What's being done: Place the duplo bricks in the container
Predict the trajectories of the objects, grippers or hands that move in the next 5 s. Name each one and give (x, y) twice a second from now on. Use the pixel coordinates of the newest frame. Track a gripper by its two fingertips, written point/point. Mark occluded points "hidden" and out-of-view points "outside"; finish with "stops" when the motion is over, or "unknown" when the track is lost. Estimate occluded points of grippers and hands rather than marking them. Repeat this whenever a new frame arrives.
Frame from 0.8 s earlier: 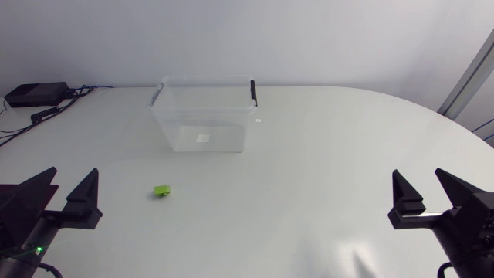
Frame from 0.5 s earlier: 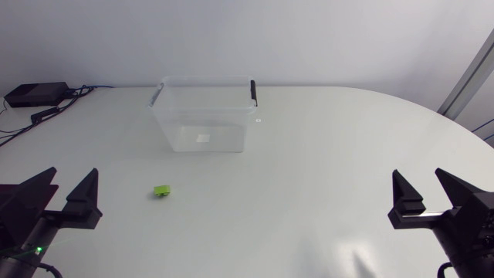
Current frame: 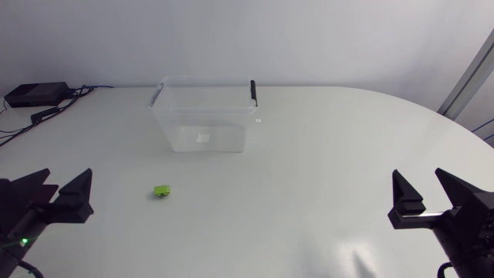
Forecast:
green duplo brick: (161, 191) (161, 191) (161, 191) (161, 191) (161, 191) (160, 191) (156, 167) (161, 133) (182, 137) (204, 141) (204, 141)
robot's left gripper: (54, 174)/(98, 175) (61, 175)/(104, 179) (110, 192)/(144, 197) (144, 185)/(175, 190) (148, 193)/(179, 197) (154, 191)/(170, 192) (154, 184)/(165, 185) (151, 95)/(163, 95) (159, 84)/(185, 85) (96, 57)/(138, 58) (78, 125)/(123, 136)

